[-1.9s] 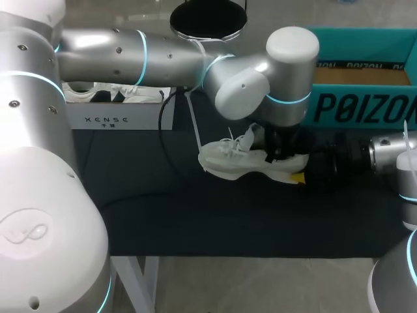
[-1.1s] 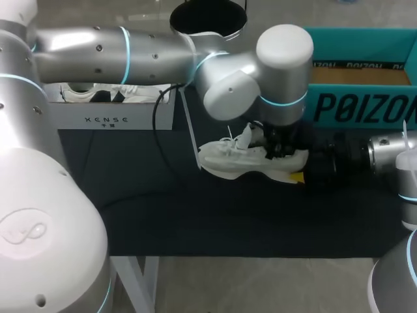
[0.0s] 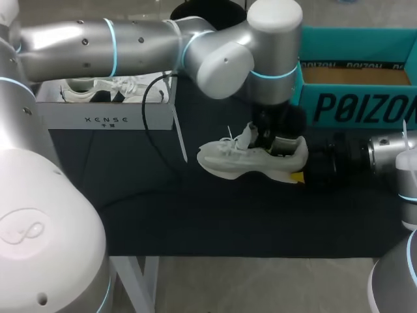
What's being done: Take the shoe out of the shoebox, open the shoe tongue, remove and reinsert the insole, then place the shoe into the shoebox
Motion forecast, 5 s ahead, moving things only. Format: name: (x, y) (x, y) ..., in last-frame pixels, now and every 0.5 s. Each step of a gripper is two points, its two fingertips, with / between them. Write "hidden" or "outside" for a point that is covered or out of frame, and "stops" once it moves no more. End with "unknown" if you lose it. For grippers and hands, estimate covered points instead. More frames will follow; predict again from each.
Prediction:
blue and black insole: (255, 158) (255, 158) hidden hidden hidden hidden (255, 157) (255, 156) (256, 153) (257, 150) (258, 148)
robot's left gripper: (267, 151)/(267, 151) (272, 153)/(269, 160) (271, 156)/(267, 163) (269, 165)/(269, 167) (269, 166)/(269, 166) (270, 156)/(269, 156) (271, 148)/(271, 149) (270, 148)/(270, 148) (267, 140)/(267, 140) (269, 140)/(269, 140) (274, 134)/(274, 135)

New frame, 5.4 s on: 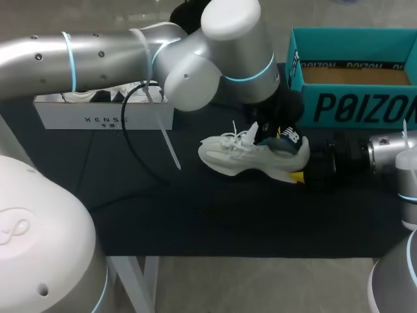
blue and black insole: (259, 146) (260, 146) (277, 149) (287, 149) (288, 148) (287, 148) (287, 148) (287, 148) (288, 146) (314, 133) (355, 115)
robot's left gripper: (277, 137)/(276, 137) (263, 140)/(263, 140) (279, 141)/(279, 141) (297, 148)/(297, 148) (294, 146)/(293, 149) (290, 144)/(290, 144) (287, 142)/(284, 153) (289, 142)/(287, 154) (292, 144)/(291, 148) (305, 138)/(305, 140) (365, 119)/(364, 121)

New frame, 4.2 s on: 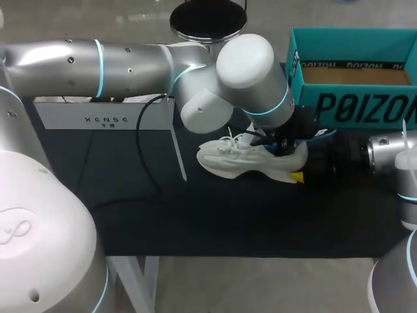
blue and black insole: (289, 145) (330, 126) (372, 107) (336, 96) (266, 102) (237, 102) (230, 97) (221, 87) (223, 84) (225, 81) (227, 81)
robot's left gripper: (293, 143)/(293, 145) (321, 134)/(321, 135) (386, 104)/(384, 105) (335, 91)/(335, 92) (266, 96)/(266, 97) (236, 98)/(236, 100) (228, 90)/(227, 91) (222, 77)/(221, 78) (230, 69)/(229, 69) (219, 66)/(219, 66) (222, 67)/(221, 67)

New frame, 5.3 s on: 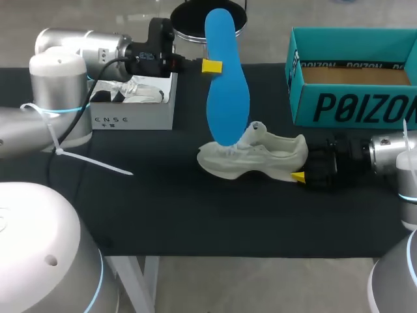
robot's right gripper: (292, 176)/(292, 154) (310, 180)/(313, 157) (336, 162)/(343, 140) (356, 156)/(364, 130) (361, 158)/(364, 131) (348, 160)/(353, 134) (319, 151)/(324, 127) (294, 147)/(299, 124) (283, 142)/(288, 120) (279, 146)/(284, 125) (278, 155)/(283, 134)

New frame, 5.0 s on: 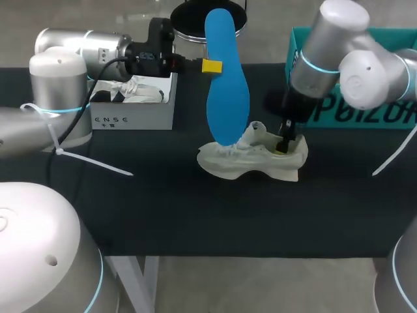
white sneaker: (253, 155) (259, 148) (265, 142) (273, 136) (281, 132) (296, 138) (303, 138) (295, 151) (285, 155) (278, 159) (274, 167)
robot's right gripper: (278, 155)/(283, 134) (278, 151)/(280, 145) (288, 138)/(288, 137) (297, 126)/(297, 125) (303, 125)/(303, 124) (327, 138)/(328, 138) (331, 142)/(332, 141) (318, 160)/(320, 160) (305, 167)/(306, 168) (299, 171)/(301, 171) (292, 182)/(295, 182)

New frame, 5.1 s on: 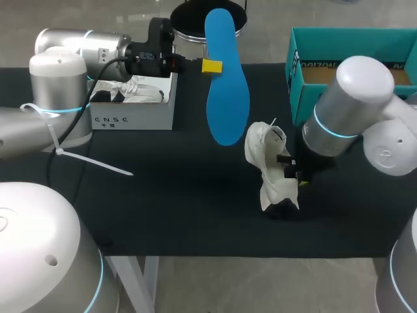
blue and black insole: (227, 80) (227, 80) (227, 80) (227, 80) (227, 80) (227, 80) (227, 80) (227, 80) (228, 80) (234, 76) (235, 70)
robot's left gripper: (221, 67)/(221, 67) (221, 67)/(221, 67) (221, 67)/(221, 67) (221, 67)/(221, 67) (221, 67)/(221, 67) (221, 67)/(221, 67) (221, 67)/(221, 67) (221, 67)/(221, 67) (221, 67)/(221, 67) (233, 63)/(233, 64) (226, 73)/(225, 74)
robot's right gripper: (289, 182)/(296, 183) (281, 159)/(310, 165) (300, 147)/(329, 154) (325, 132)/(351, 147) (328, 127)/(339, 151) (313, 110)/(311, 138) (289, 104)/(291, 133) (277, 102)/(278, 132) (271, 101)/(271, 131) stops

